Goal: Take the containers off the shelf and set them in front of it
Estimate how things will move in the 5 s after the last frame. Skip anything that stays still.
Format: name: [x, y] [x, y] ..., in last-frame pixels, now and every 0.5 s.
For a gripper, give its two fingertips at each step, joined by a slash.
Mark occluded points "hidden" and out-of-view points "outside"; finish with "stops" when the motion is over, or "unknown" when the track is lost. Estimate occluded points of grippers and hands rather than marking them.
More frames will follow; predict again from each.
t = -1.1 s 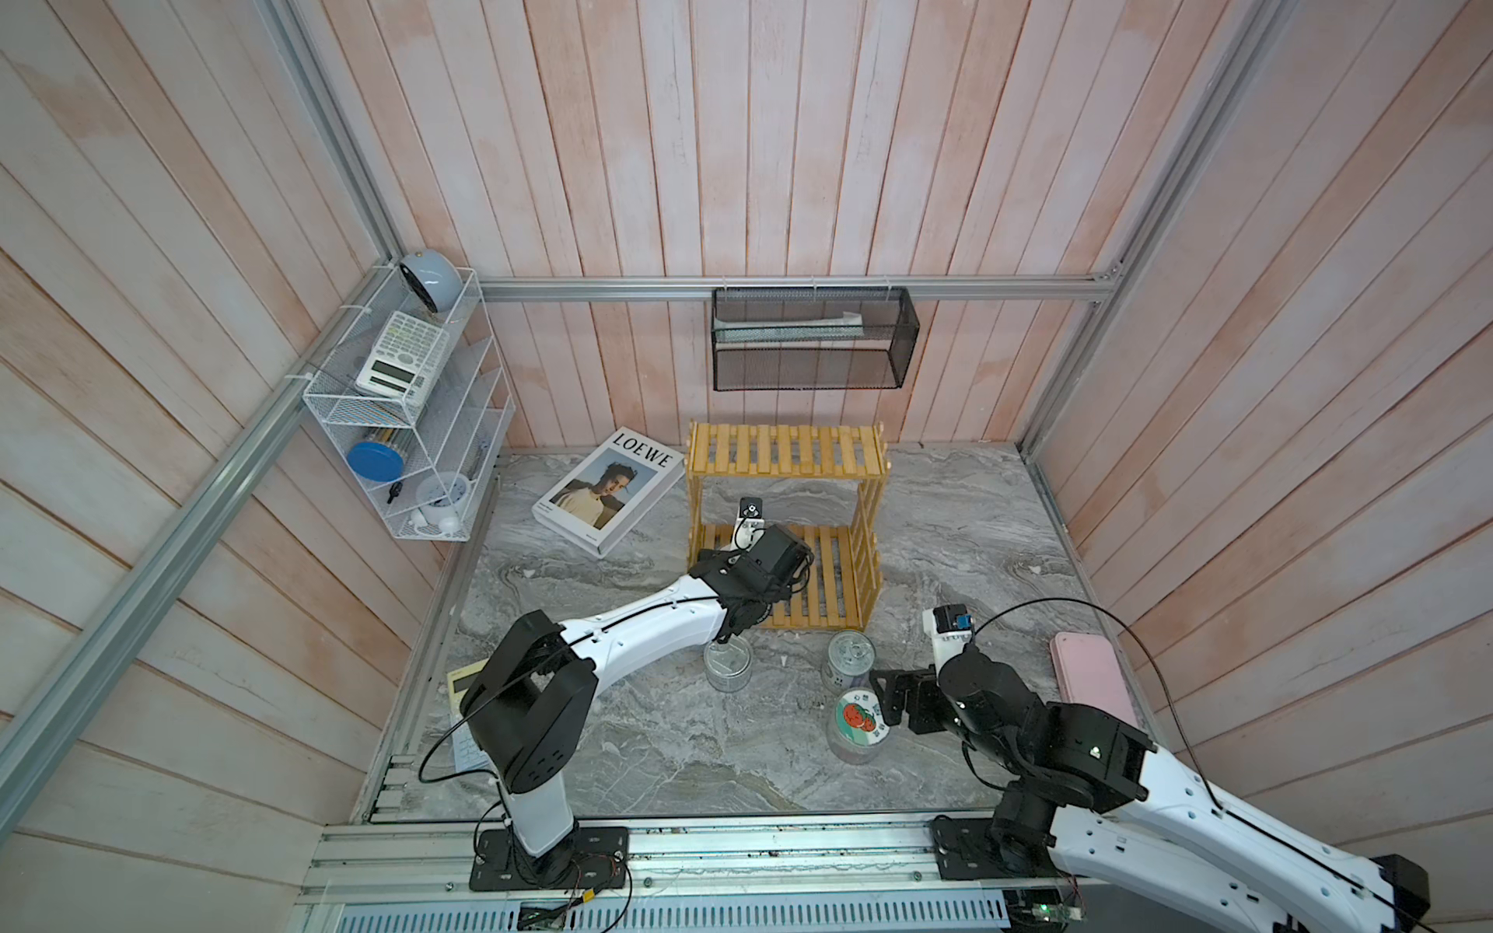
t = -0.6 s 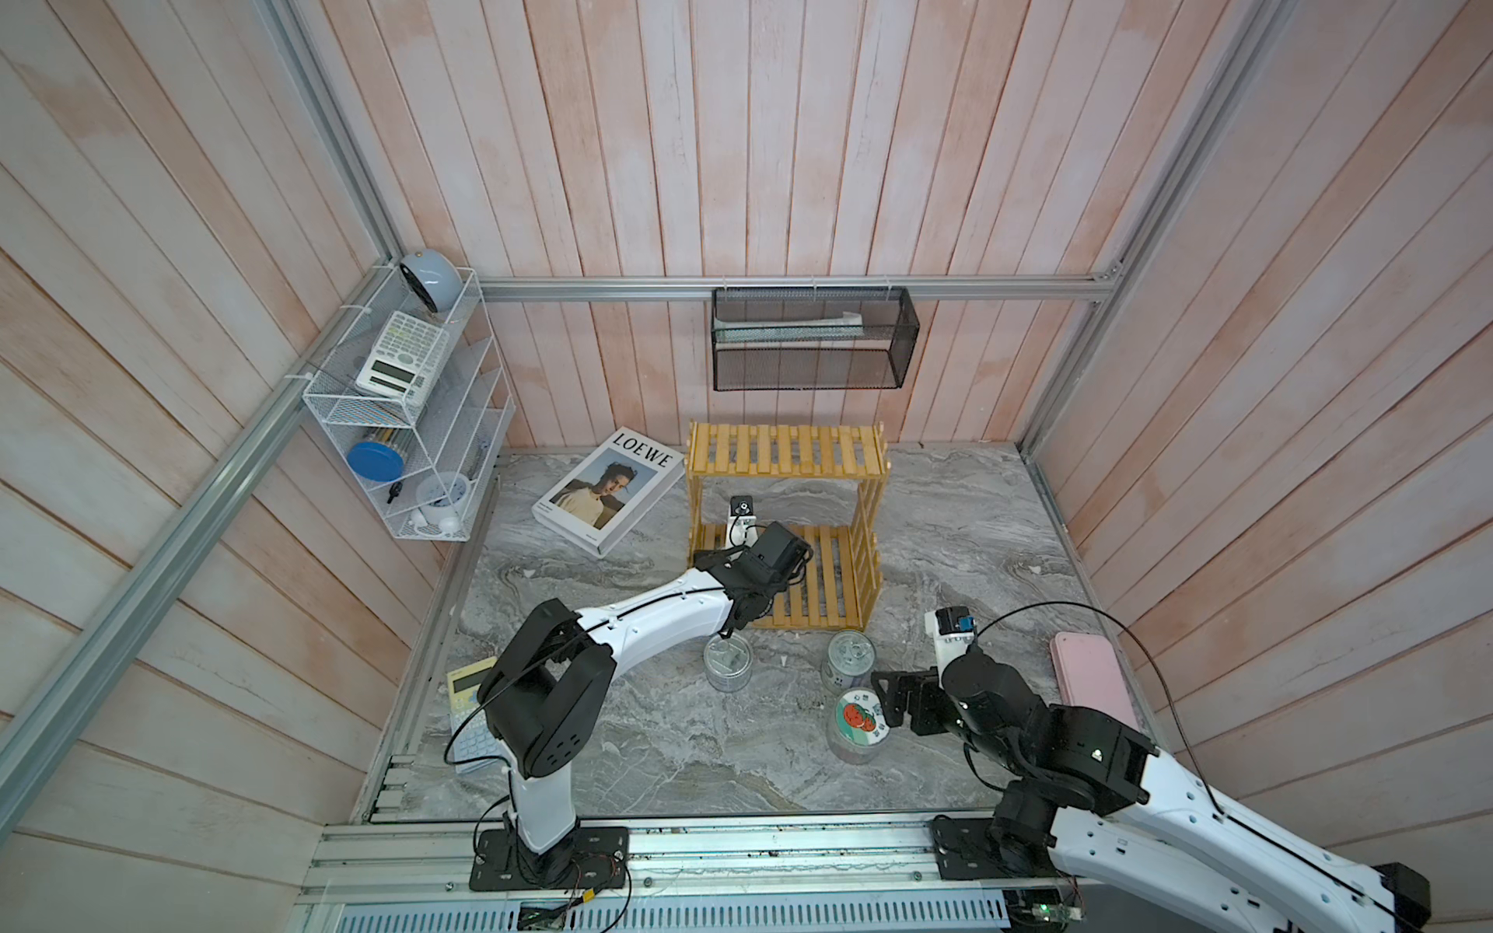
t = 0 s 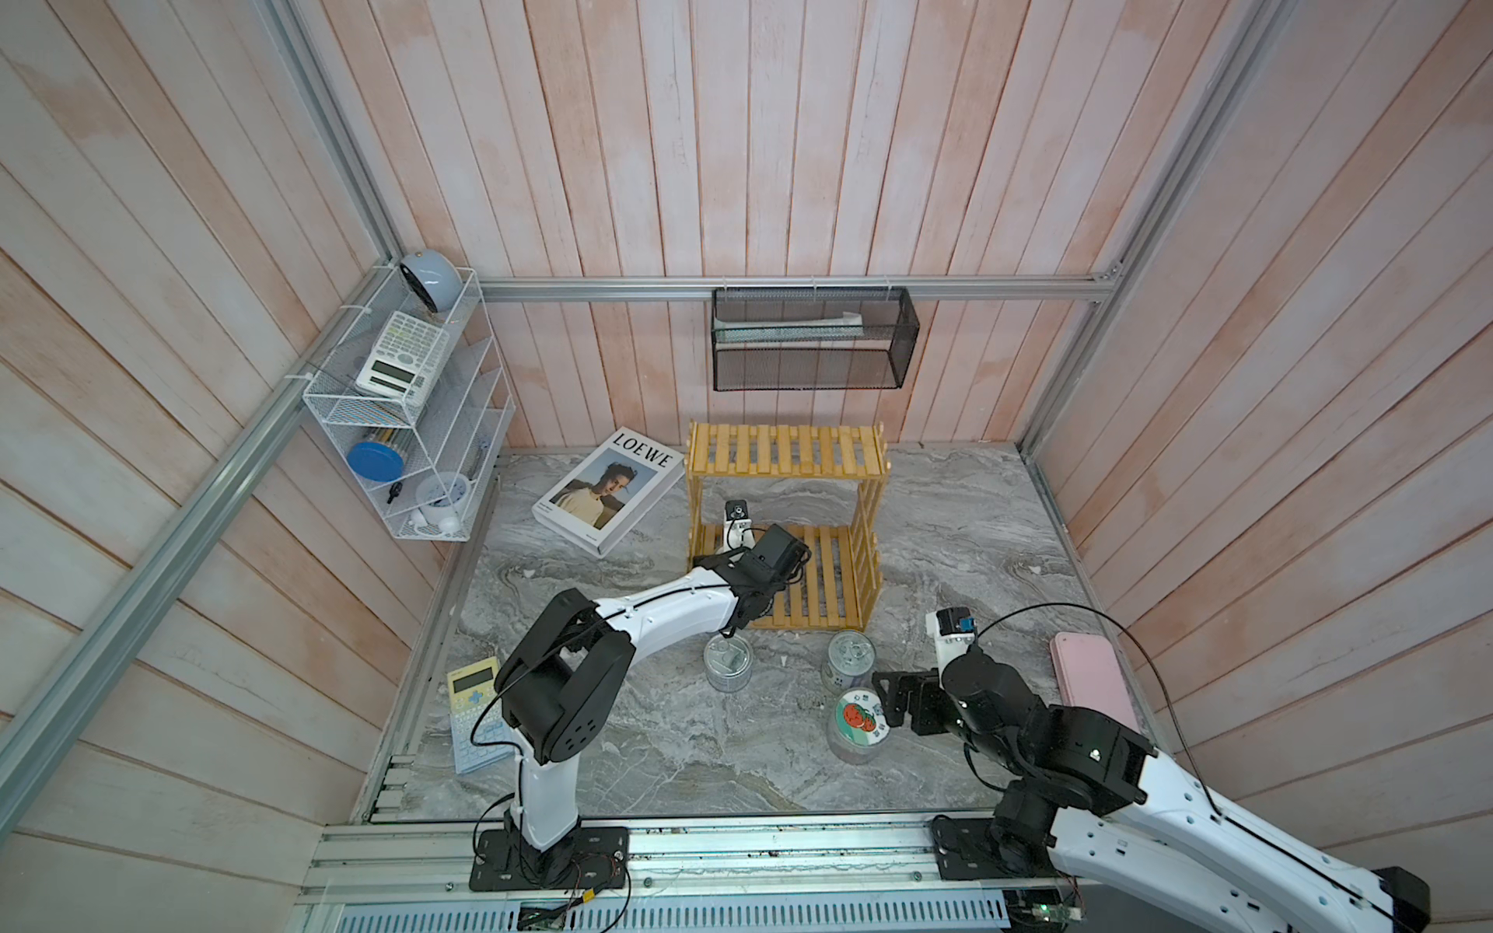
robot's left gripper: [707, 565]/[762, 559] [710, 569]/[758, 563] [710, 568]/[758, 563] [717, 557]/[768, 554] [718, 581]/[773, 585] [714, 635]/[770, 651] [718, 672]/[771, 699] [711, 688]/[762, 715] [714, 693]/[764, 720] [707, 689]/[765, 719] [678, 641]/[741, 660]
robot's right gripper: [874, 677]/[931, 673] [877, 678]/[933, 675] [879, 678]/[935, 675] [882, 678]/[939, 676] [885, 677]/[942, 676] [884, 678]/[940, 677] [885, 680]/[941, 678] [885, 680]/[941, 679] [885, 680]/[941, 679] [885, 680]/[941, 679] [896, 656]/[952, 663]

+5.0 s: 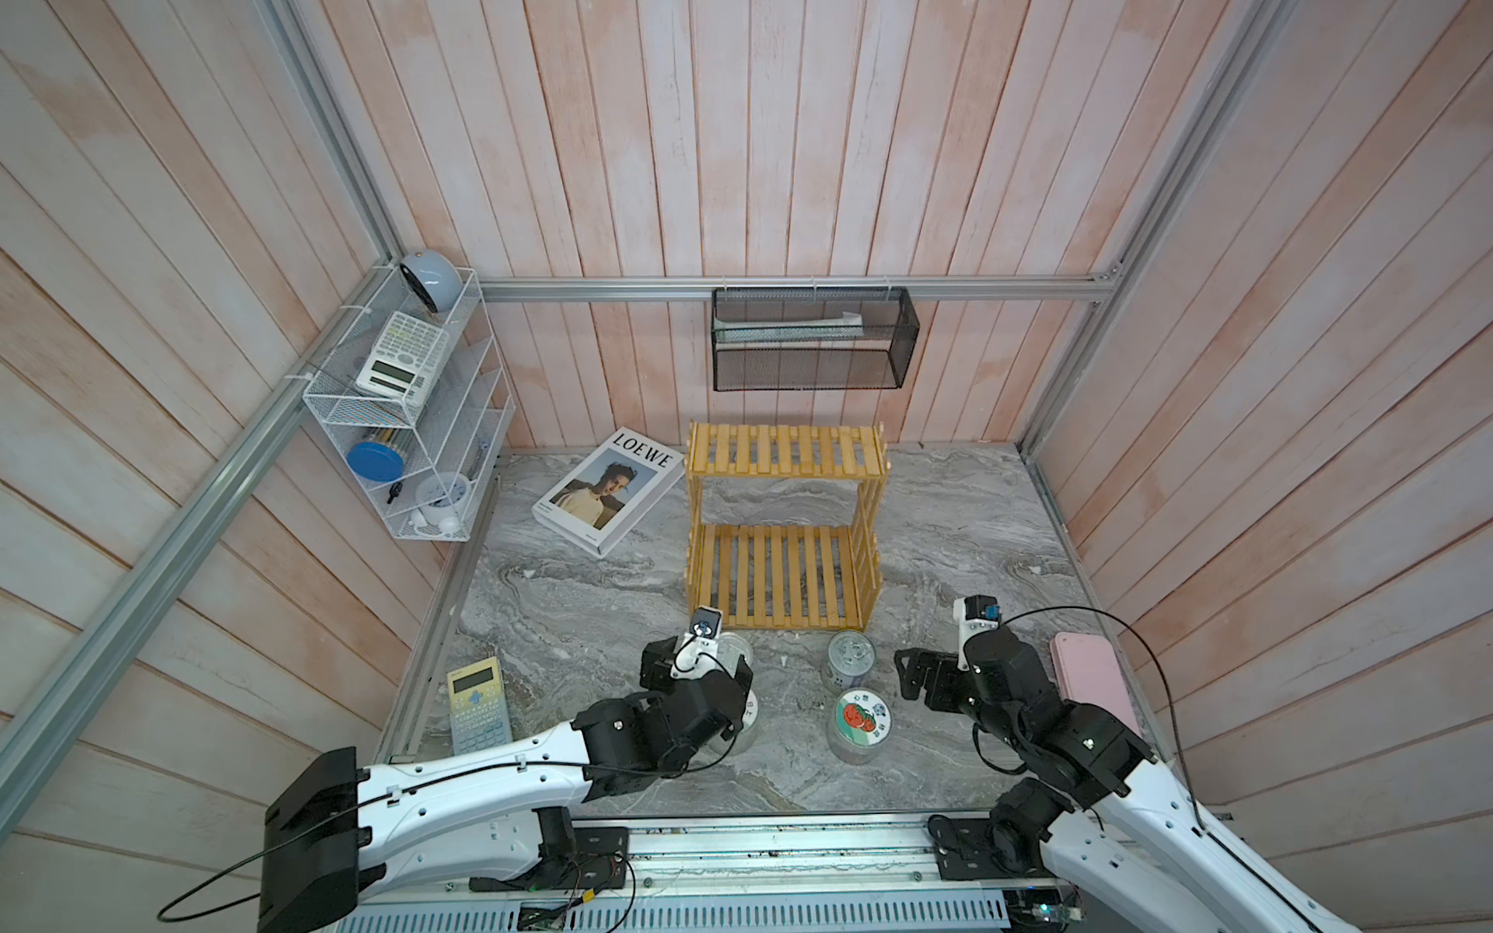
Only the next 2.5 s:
robot's left gripper: [678, 642]/[741, 661] [603, 581]/[668, 576] [542, 574]/[602, 556] [517, 563]/[577, 547] [528, 585]/[585, 570] [524, 581]/[581, 563]
robot's right gripper: [896, 656]/[952, 663] [923, 608]/[978, 624] [951, 572]/[1012, 588] stops

